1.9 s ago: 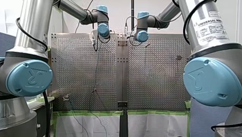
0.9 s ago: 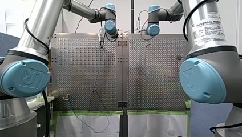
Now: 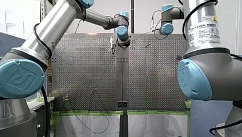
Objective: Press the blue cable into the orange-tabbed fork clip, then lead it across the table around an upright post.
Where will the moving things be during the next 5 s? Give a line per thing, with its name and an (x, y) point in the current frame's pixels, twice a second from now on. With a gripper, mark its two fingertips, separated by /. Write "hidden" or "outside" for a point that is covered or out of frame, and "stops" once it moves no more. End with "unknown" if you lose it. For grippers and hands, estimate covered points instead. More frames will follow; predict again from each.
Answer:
blue cable: (98, 85) (99, 83) (101, 82) (103, 80) (105, 79) (107, 79) (109, 79) (111, 78) (112, 78) (114, 77) (116, 76)
left gripper: (126, 40)/(128, 40) (128, 39)/(130, 39) (131, 36)/(133, 36) (134, 34)/(136, 34) (135, 36)/(137, 36) (136, 45)/(138, 45) (136, 52)/(138, 52) (135, 54)/(137, 54) (135, 56)/(137, 56) (134, 56)/(136, 56) (133, 58)/(135, 58)
right gripper: (158, 30)/(159, 31) (161, 31)/(162, 32) (164, 33)/(165, 34) (166, 35)/(168, 36) (168, 38)/(169, 39) (167, 42)/(169, 43) (167, 49)/(168, 49) (166, 56)/(167, 56) (165, 61)/(167, 62) (166, 68)/(168, 69) (170, 76)/(171, 76)

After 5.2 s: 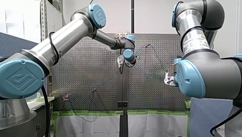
blue cable: (117, 76) (120, 74) (123, 73) (124, 73) (124, 74) (125, 75) (125, 77) (125, 79) stops
left gripper: (133, 58)/(135, 58) (133, 58)/(135, 58) (132, 58)/(134, 58) (132, 59)/(134, 59) (132, 59)/(135, 59) (131, 62)/(135, 62) (130, 67)/(134, 66) (132, 62)/(136, 61) (137, 51)/(141, 50) (141, 42)/(145, 41) (143, 42)/(146, 41)
right gripper: (171, 79)/(172, 79) (179, 89)/(180, 90) (181, 97)/(182, 98) (182, 105)/(183, 106) stops

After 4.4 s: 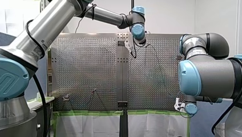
left gripper: (141, 42)/(144, 41) (143, 42)/(146, 41) (144, 41)/(148, 41) (146, 41)/(149, 41) (148, 42)/(150, 42) (149, 42)/(150, 42) (148, 42)/(150, 42) (145, 44)/(147, 44) (141, 43)/(144, 43) stops

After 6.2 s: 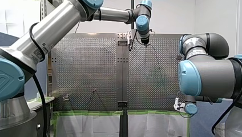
left gripper: (145, 45)/(147, 45) (143, 45)/(145, 45) (140, 43)/(143, 43) (140, 43)/(142, 43) (138, 42)/(140, 42) (137, 42)/(140, 42) (137, 42)/(140, 42) (137, 42)/(140, 42) (134, 39)/(137, 39) (128, 34)/(131, 34) (127, 32)/(129, 32)

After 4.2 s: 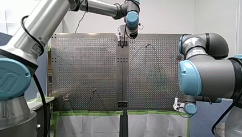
left gripper: (132, 37)/(135, 37) (126, 31)/(128, 31) (127, 33)/(130, 33) (129, 35)/(131, 35) (128, 41)/(131, 41) (127, 46)/(130, 46) (126, 52)/(129, 52) (124, 57)/(127, 57) (122, 61)/(125, 61) (119, 66)/(122, 66) (113, 74)/(116, 74)

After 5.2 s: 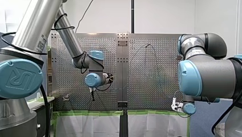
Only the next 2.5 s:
left gripper: (111, 78)/(113, 78) (105, 85)/(108, 85) stops

